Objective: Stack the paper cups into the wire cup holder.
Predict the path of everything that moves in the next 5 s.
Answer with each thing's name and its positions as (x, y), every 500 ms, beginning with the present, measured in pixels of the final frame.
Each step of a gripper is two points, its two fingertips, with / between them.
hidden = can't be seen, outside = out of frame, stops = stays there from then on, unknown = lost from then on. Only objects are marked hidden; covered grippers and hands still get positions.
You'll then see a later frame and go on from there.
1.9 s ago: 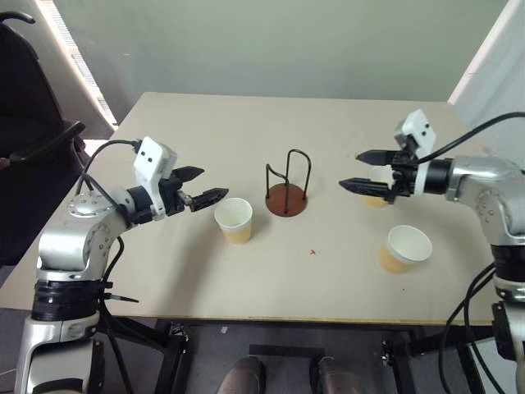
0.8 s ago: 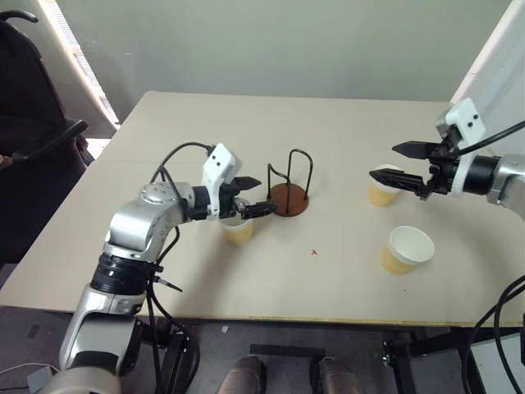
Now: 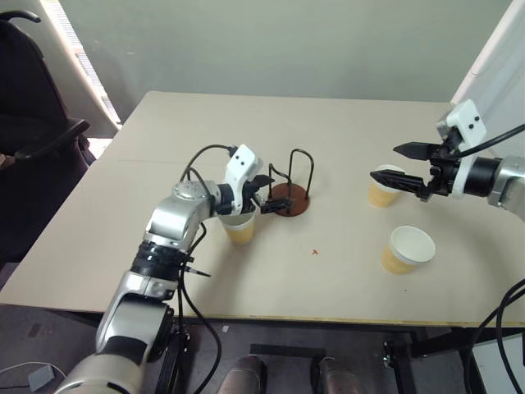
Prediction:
wire cup holder with wooden base: (288, 186) (291, 186) (291, 186) (294, 190) (320, 219) (330, 233) stops
yellow and white paper cup: (386, 185) (386, 185) (389, 185) (389, 185) (389, 185) (389, 185) (388, 185) (386, 184) (386, 184) (378, 169) (344, 155)
left gripper: (275, 180)/(293, 202) (291, 178)/(306, 196) (296, 185)/(299, 190) (297, 187)/(299, 191) (322, 215)/(325, 219) (320, 238)/(322, 256) (303, 213)/(304, 246) (273, 177)/(276, 213) (263, 173)/(269, 207) (267, 174)/(272, 208) (271, 181)/(275, 214)
right gripper: (393, 149)/(370, 173) (392, 154)/(369, 178) (394, 173)/(374, 200) (399, 175)/(380, 203) (430, 184)/(411, 215) (429, 184)/(410, 216) (410, 161)/(391, 194) (381, 171)/(369, 201) (381, 176)/(372, 199) (380, 169)/(372, 181) (349, 163)/(341, 176)

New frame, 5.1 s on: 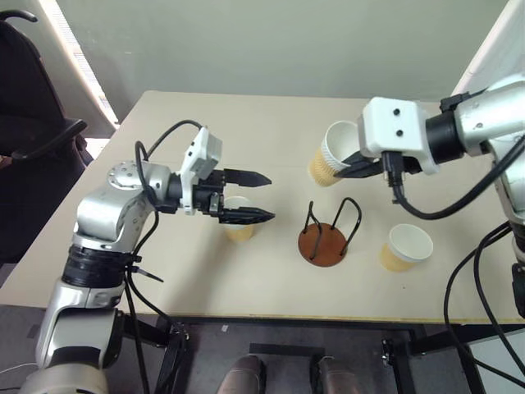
yellow and white paper cup: (336, 153) (340, 190) (331, 227) (331, 227) (331, 227) (331, 227) (331, 227) (333, 227) (335, 228) stops
yellow and white paper cup: (237, 219) (237, 219) (237, 219) (237, 219) (237, 219) (237, 219) (245, 216) (282, 189) (316, 176) (340, 184) (345, 205)
left gripper: (272, 182)/(276, 215) (272, 185)/(276, 218) (272, 181)/(277, 216) (242, 204)/(245, 238) (237, 209)/(240, 243) (244, 209)/(248, 240) (251, 224)/(253, 231) (283, 197)/(288, 208) (313, 182)/(319, 197) (336, 188)/(340, 205) (342, 206)/(345, 222)
right gripper: (341, 162)/(333, 176) (345, 198)/(339, 210) (326, 194)/(333, 228) (345, 161)/(338, 194) (338, 164)/(332, 198) (339, 167)/(333, 200) (344, 157)/(336, 191) (375, 173)/(371, 208) (396, 190)/(394, 226) (409, 190)/(402, 226) (427, 192)/(418, 227)

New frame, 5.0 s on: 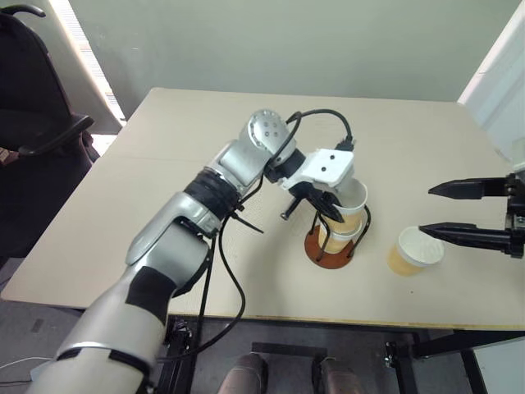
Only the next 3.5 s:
yellow and white paper cup: (345, 205) (342, 224) stops
yellow and white paper cup: (415, 251) (415, 251) (415, 251) (414, 250) (407, 226) (376, 174) (344, 203) (339, 218)
left gripper: (342, 206)/(345, 222) (358, 200)/(339, 231) (344, 151)/(333, 193) (298, 171)/(292, 209) (280, 167)/(274, 208) (271, 169)/(265, 211) stops
right gripper: (427, 192)/(418, 227) (432, 194)/(421, 229) (416, 233)/(405, 262) (408, 247)/(400, 271) (409, 230)/(401, 240) (383, 183)/(374, 195) (349, 207)/(346, 220) (340, 215)/(343, 231)

